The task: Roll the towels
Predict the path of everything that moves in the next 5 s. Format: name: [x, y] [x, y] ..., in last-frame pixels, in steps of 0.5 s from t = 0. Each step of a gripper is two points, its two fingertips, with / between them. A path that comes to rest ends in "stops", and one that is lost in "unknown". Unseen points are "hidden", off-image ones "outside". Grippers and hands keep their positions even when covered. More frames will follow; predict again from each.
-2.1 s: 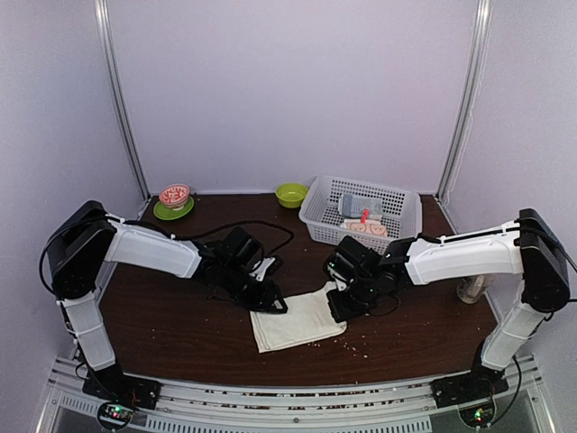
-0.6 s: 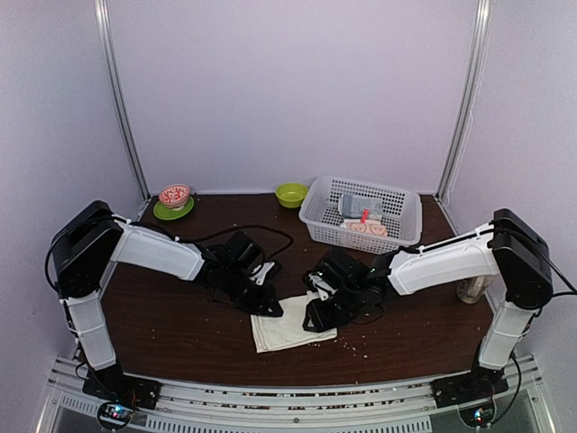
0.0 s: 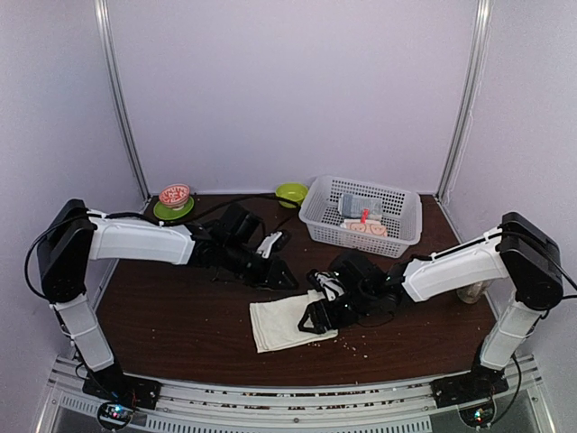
robot's left gripper: [291, 289]/[298, 288] [308, 293]/[314, 292] [314, 304]/[318, 303] [312, 307]/[316, 305] [308, 308]/[309, 307] [303, 293]/[304, 293] [316, 293]/[318, 293] [315, 294]/[316, 293] [309, 301]/[309, 300] [307, 301]/[307, 301] [294, 301]/[301, 300]
robot's right gripper: [300, 327]/[319, 323] [300, 326]/[319, 322] [300, 327]/[320, 322] [320, 307]/[340, 304] [322, 319]/[337, 317] [320, 326]/[335, 322] [320, 326]/[334, 321] [317, 326]/[336, 319] [322, 308]/[340, 310] [315, 314]/[326, 316] [320, 310]/[322, 310]

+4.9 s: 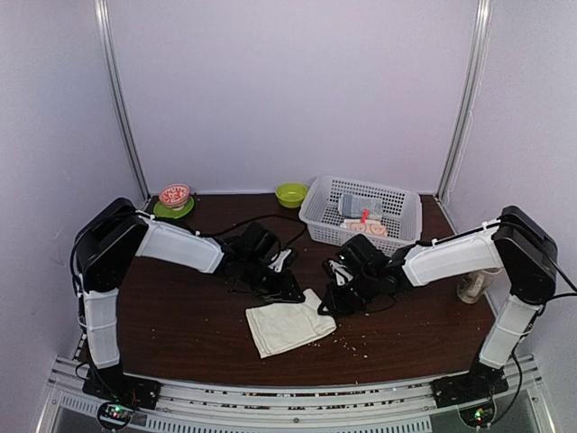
robot's left gripper: [298, 301]/[303, 300] [278, 308]/[283, 308] [278, 313]/[280, 313] [279, 313]/[280, 313] [277, 313]/[278, 313] [276, 296]/[276, 296] [288, 299]/[288, 298] [286, 305]/[286, 305] [285, 306]/[285, 306] [283, 306]/[283, 306] [279, 307]/[279, 307]
robot's right gripper: [319, 312]/[321, 312] [325, 305]/[327, 304] [313, 305]/[316, 304] [298, 316]/[304, 314] [281, 321]/[299, 317] [270, 321]/[293, 317] [267, 320]/[292, 316] [275, 319]/[301, 313] [302, 309]/[322, 309] [301, 316]/[303, 316] [289, 313]/[307, 310]

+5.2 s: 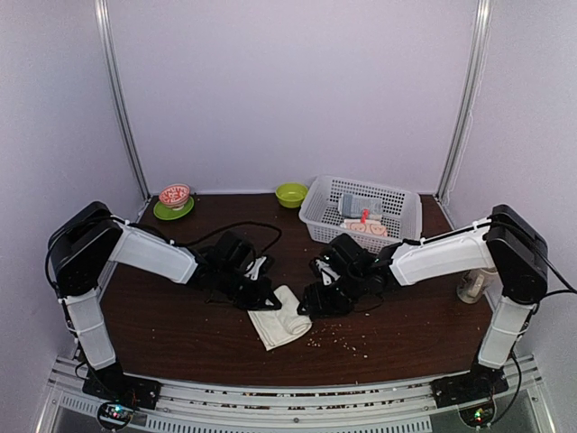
white towel: [279, 319] [279, 319] [281, 316] [280, 317] [276, 319] [276, 318] [279, 316] [279, 319] [279, 319] [275, 318] [267, 318]
robot's left gripper: [279, 307]/[279, 307] [279, 307]/[279, 307] [262, 308]/[267, 307] [270, 302]/[274, 301] [271, 303]/[275, 301] [271, 292]/[276, 290] [279, 294]/[284, 291] [282, 305]/[284, 304] [282, 305]/[284, 304] [280, 305]/[282, 304] [269, 306]/[274, 304]
robot's right gripper: [297, 312]/[316, 313] [294, 314]/[295, 314] [294, 310]/[296, 309] [295, 311]/[297, 310] [286, 317]/[289, 316] [289, 312]/[291, 311] [288, 312]/[290, 310] [279, 322]/[293, 313] [300, 300]/[318, 297] [288, 310]/[306, 308] [278, 314]/[296, 311]

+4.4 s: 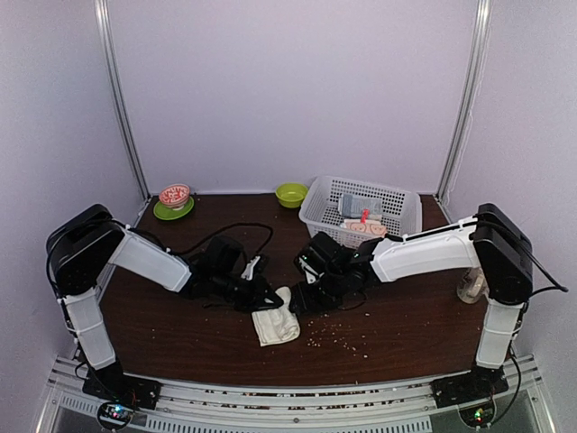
white towel: [276, 318] [268, 318] [263, 317] [261, 315] [261, 313] [258, 313] [244, 317] [229, 319] [227, 319] [225, 319] [222, 318]
robot's left gripper: [280, 305]/[282, 304] [270, 307]/[275, 305] [249, 304]/[256, 304] [242, 316]/[243, 316] [248, 318]/[248, 318] [248, 319]/[248, 319] [232, 316]/[232, 316] [231, 309]/[231, 309] [210, 325]/[210, 325] [189, 318]/[203, 319] [198, 301]/[208, 301]
robot's right gripper: [289, 310]/[307, 308] [278, 313]/[296, 310] [277, 315]/[295, 312] [274, 313]/[293, 310] [263, 308]/[282, 306] [254, 312]/[274, 311] [251, 316]/[270, 314] [251, 316]/[270, 314] [247, 315]/[267, 313] [243, 314]/[264, 311] [240, 313]/[261, 311]

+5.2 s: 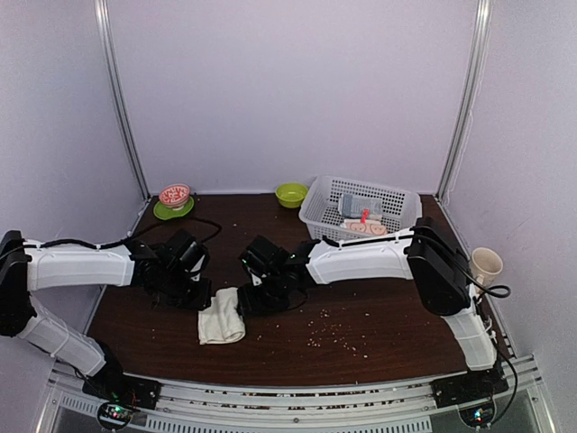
white towel: [222, 318] [220, 317] [219, 317] [218, 316] [215, 316] [251, 320] [304, 320] [315, 318] [316, 314] stops
robot's left gripper: [206, 304]/[209, 304] [202, 312]/[202, 312] [208, 309]/[208, 309] [208, 312]/[208, 312] [208, 315]/[208, 315] [206, 318]/[206, 318] [210, 314]/[213, 314] [277, 290]/[281, 290] [304, 293]/[307, 292] [312, 296]/[315, 295] [313, 295]/[314, 294]
robot's right gripper: [239, 313]/[260, 311] [237, 313]/[259, 311] [225, 310]/[248, 308] [219, 313]/[242, 312] [213, 316]/[229, 316] [221, 318]/[226, 318] [312, 318]/[317, 316] [317, 315]/[322, 312] [317, 312]/[321, 310] [312, 314]/[325, 309] [309, 314]/[334, 303]

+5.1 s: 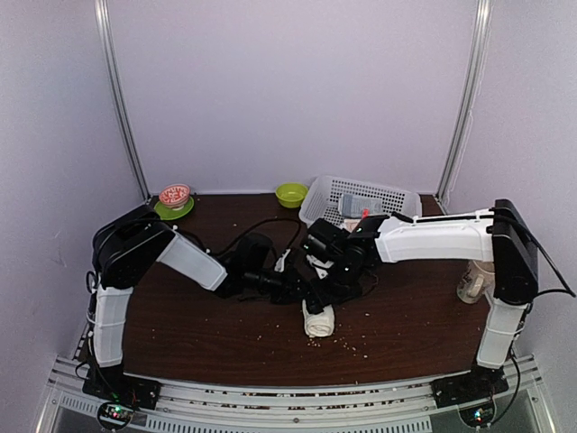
white towel: [318, 311] [317, 313] [317, 314] [316, 315] [316, 315] [313, 313] [356, 293] [386, 285] [398, 274] [408, 262] [415, 257]
robot's left gripper: [314, 294]/[316, 293] [313, 295]/[314, 294] [311, 297]/[312, 296] [311, 297]/[312, 296] [310, 297]/[312, 296] [300, 297]/[303, 295] [283, 241]/[302, 234] [283, 206]/[305, 200] [292, 218]/[310, 212] [303, 217]/[308, 215] [302, 220]/[305, 220]
robot's right gripper: [309, 310]/[336, 300] [316, 316]/[341, 310] [311, 322]/[338, 315] [306, 304]/[332, 309] [305, 316]/[325, 318] [308, 316]/[314, 316] [360, 289]/[366, 288] [380, 287]/[386, 286] [392, 278]/[398, 276] [404, 262]/[410, 261] [410, 258]/[416, 257]

